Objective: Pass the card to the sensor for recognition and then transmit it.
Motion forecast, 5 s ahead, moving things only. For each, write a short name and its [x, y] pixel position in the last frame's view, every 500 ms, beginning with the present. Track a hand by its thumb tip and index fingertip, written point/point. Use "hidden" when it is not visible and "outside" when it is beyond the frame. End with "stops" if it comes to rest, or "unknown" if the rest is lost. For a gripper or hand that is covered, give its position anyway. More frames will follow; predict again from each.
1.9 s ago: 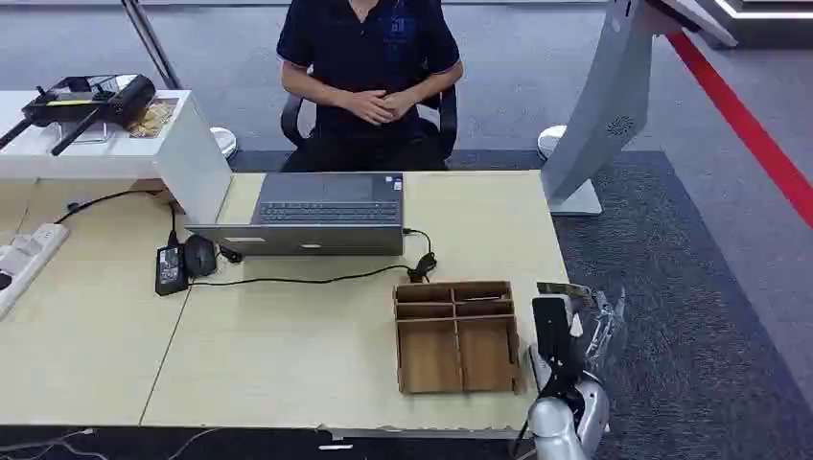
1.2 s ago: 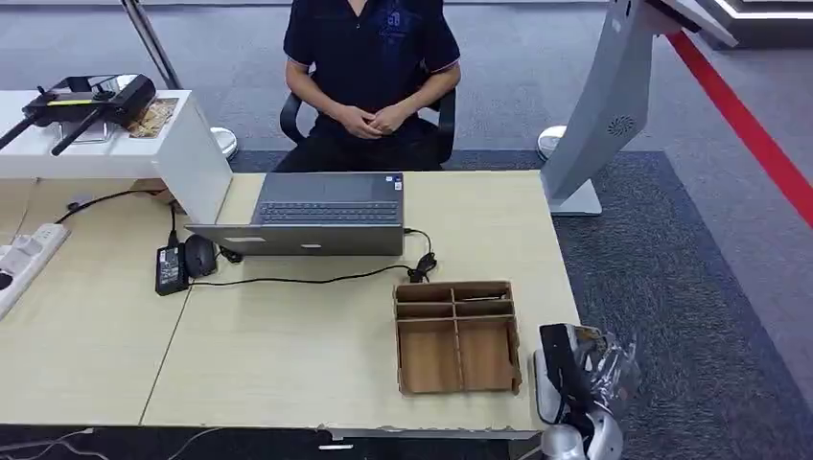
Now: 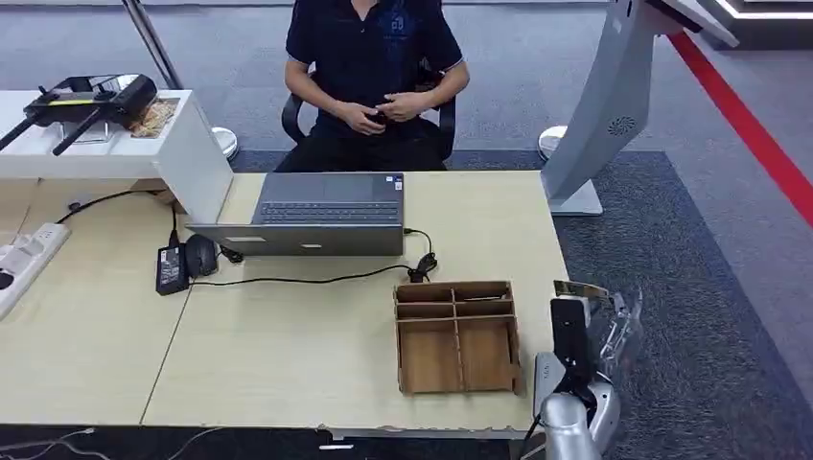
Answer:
gold patterned card: [581, 291] [568, 254] [563, 250] [531, 245] [415, 172] [376, 122] [371, 116] stops
robot hand: [588, 301]/[602, 294] [586, 264]/[591, 255] [579, 259]/[586, 250] [559, 260]/[578, 242] [530, 264]/[600, 230] [515, 269]/[605, 228] [506, 274]/[590, 230] [498, 280]/[572, 226] [484, 290]/[545, 224] [471, 302]/[521, 230] [461, 314]/[503, 240]
human hand on the left: [377, 111]/[385, 127] [327, 158]/[311, 164] [327, 169]/[311, 174] [327, 168]/[312, 175] [327, 165]/[308, 171] [365, 126]/[358, 133] [370, 115]/[373, 122] [365, 117]/[369, 125] [365, 118]/[366, 129] [368, 116]/[365, 132] [371, 112]/[365, 137]
human hand on the right: [385, 97]/[376, 108] [537, 174]/[527, 193] [554, 240]/[547, 263] [522, 236]/[532, 255] [419, 166]/[426, 181] [381, 116]/[379, 124] [376, 113]/[377, 119] [372, 117]/[373, 125] [369, 119]/[368, 128] [366, 117]/[364, 130] [363, 112]/[364, 133]

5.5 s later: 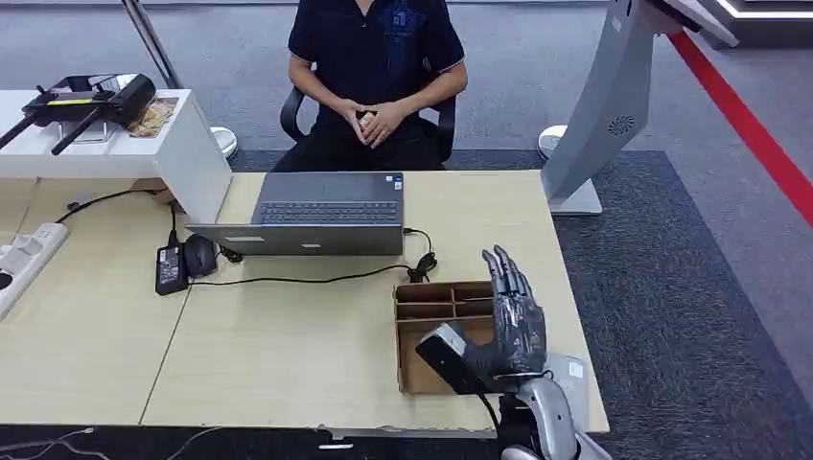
robot hand: [451, 327]/[484, 250] [436, 329]/[466, 256] [434, 329]/[462, 257] [449, 324]/[472, 254] [452, 321]/[476, 254] [452, 322]/[476, 256] [453, 325]/[475, 258] [457, 323]/[478, 258] [459, 322]/[481, 257] [461, 320]/[483, 255] [466, 315]/[487, 250]
human hand on the left: [375, 108]/[366, 141] [361, 118]/[364, 141] [366, 121]/[369, 138] [370, 118]/[372, 134] [364, 128]/[367, 144] [368, 132]/[369, 146] [378, 126]/[377, 139] stops
human hand on the right: [360, 108]/[363, 136] [364, 103]/[360, 129] [367, 107]/[363, 128] [369, 104]/[367, 127] [365, 116]/[362, 137] [367, 123]/[367, 144] [373, 121]/[378, 144] stops

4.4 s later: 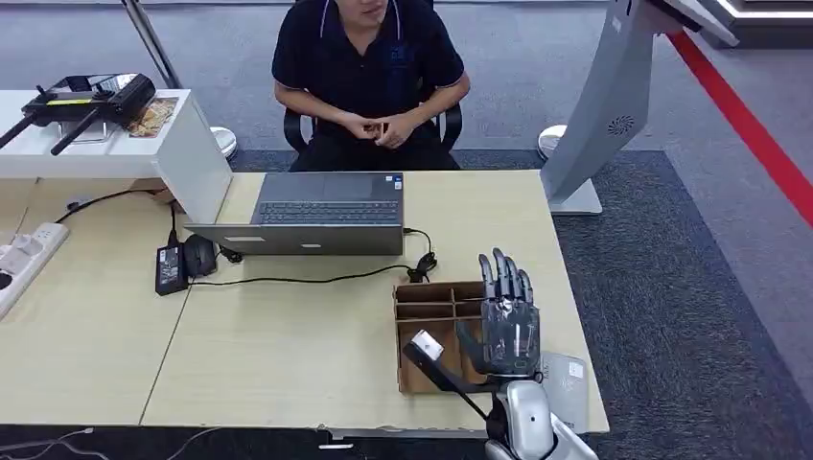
robot hand: [460, 321]/[483, 255] [465, 316]/[486, 251] [469, 311]/[489, 247] stops

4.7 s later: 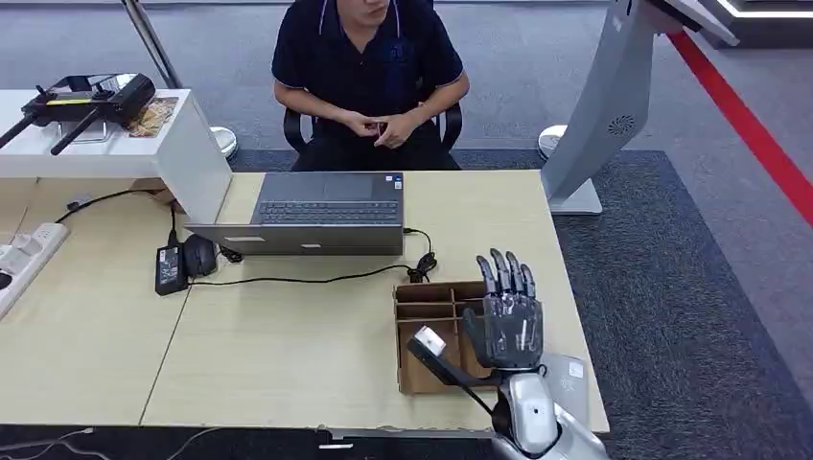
robot hand: [467, 309]/[479, 257] [469, 308]/[479, 259] [471, 308]/[479, 262] [475, 309]/[481, 267] [489, 319]/[494, 278] [493, 323]/[499, 282] [492, 318]/[495, 278] [491, 316]/[495, 280] [487, 315]/[491, 280] [480, 314]/[483, 278] [475, 313]/[478, 277]

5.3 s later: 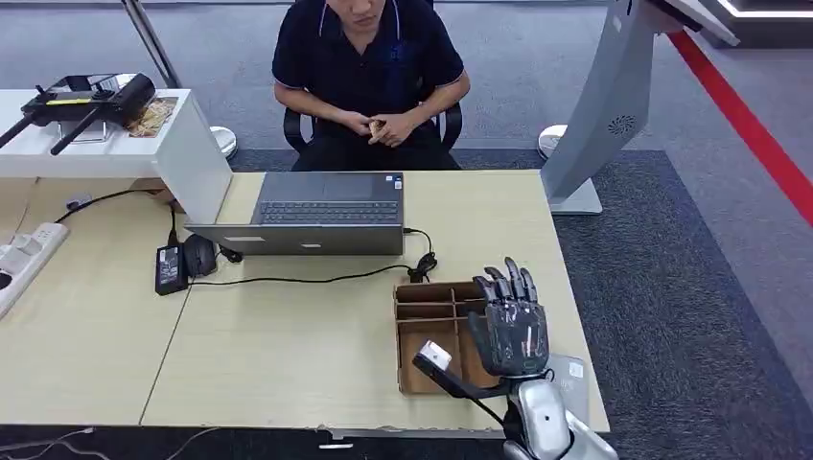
robot hand: [471, 313]/[475, 277] [474, 318]/[478, 277] [471, 318]/[476, 278] [469, 315]/[474, 274] [467, 311]/[471, 271] [475, 311]/[479, 270] [481, 310]/[486, 270] [481, 309]/[486, 272] [482, 310]/[486, 273] [483, 311]/[486, 278] [488, 306]/[489, 290]

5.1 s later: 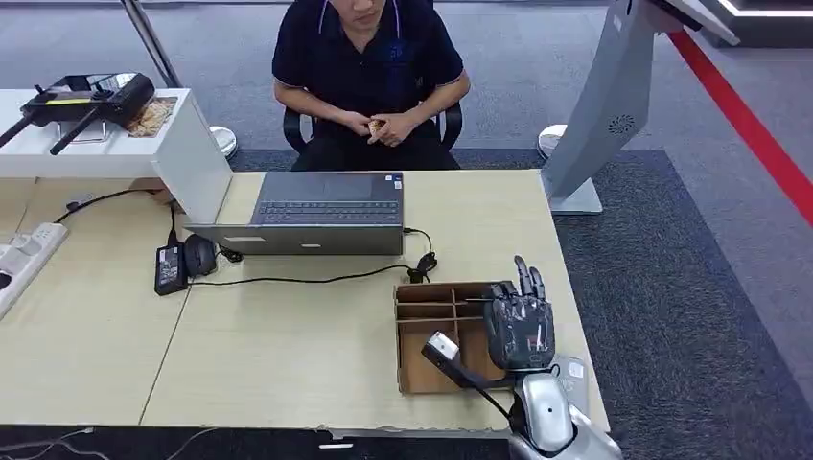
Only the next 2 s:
gold patterned card: [377, 127] [377, 127] [405, 130] [496, 174] [526, 193]
gold patterned card: [486, 302] [494, 300] [539, 250] [560, 227] [549, 211]
robot hand: [489, 305]/[490, 294] [495, 302]/[495, 291] [542, 260]/[544, 250] [566, 239]/[570, 228] [559, 229]/[559, 218]
human hand on the left: [372, 119]/[370, 132] [372, 119]/[370, 132] [385, 122]/[385, 128] [369, 145]/[377, 146] [361, 158]/[371, 156]
human hand on the right: [371, 117]/[368, 142] [371, 117]/[370, 142] [404, 125]/[393, 133] [513, 167]/[502, 188] [541, 192]/[546, 209]

